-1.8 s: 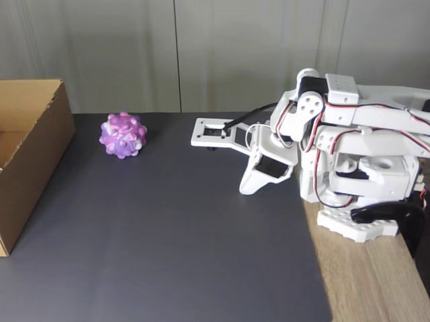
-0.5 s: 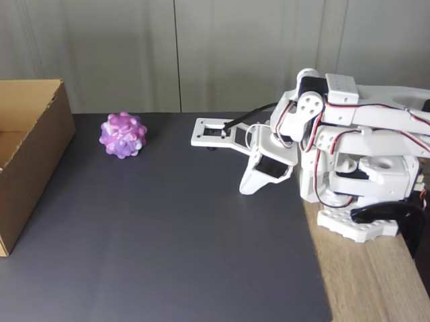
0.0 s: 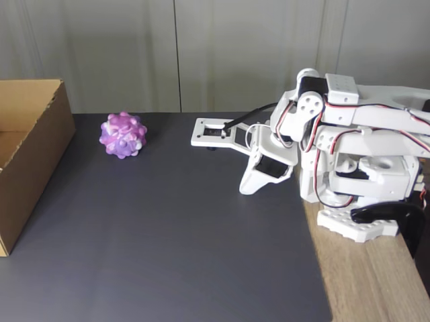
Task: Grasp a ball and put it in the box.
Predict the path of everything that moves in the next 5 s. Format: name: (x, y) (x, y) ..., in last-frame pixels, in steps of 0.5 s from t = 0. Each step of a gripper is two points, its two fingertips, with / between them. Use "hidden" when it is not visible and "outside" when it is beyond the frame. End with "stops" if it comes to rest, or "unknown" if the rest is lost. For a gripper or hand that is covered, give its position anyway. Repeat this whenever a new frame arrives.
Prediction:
gripper: (154, 103)/(154, 104) (154, 103)/(154, 104) (154, 103)/(154, 104) (156, 98)/(156, 98) (156, 45)/(156, 45) outside outside outside/(84, 3) outside/(82, 53) (76, 22)/(84, 74) (71, 28)/(76, 61)

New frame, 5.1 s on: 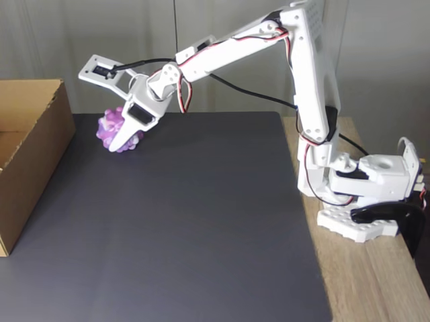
pink and purple bumpy ball: (120, 129) (107, 103) (59, 74) (10, 46) (2, 84) hidden hidden hidden hidden hidden hidden
gripper: (69, 27)/(73, 58) outside/(62, 26) outside outside outside outside outside outside outside outside outside

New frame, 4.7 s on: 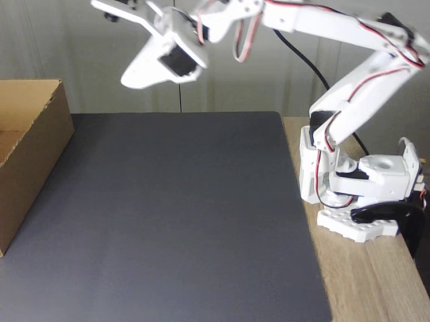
gripper: outside outside outside (145, 21)/(145, 21) (154, 38)/(154, 38) (149, 72)/(149, 73) (150, 101)/(150, 101) (150, 114)/(150, 114) stops

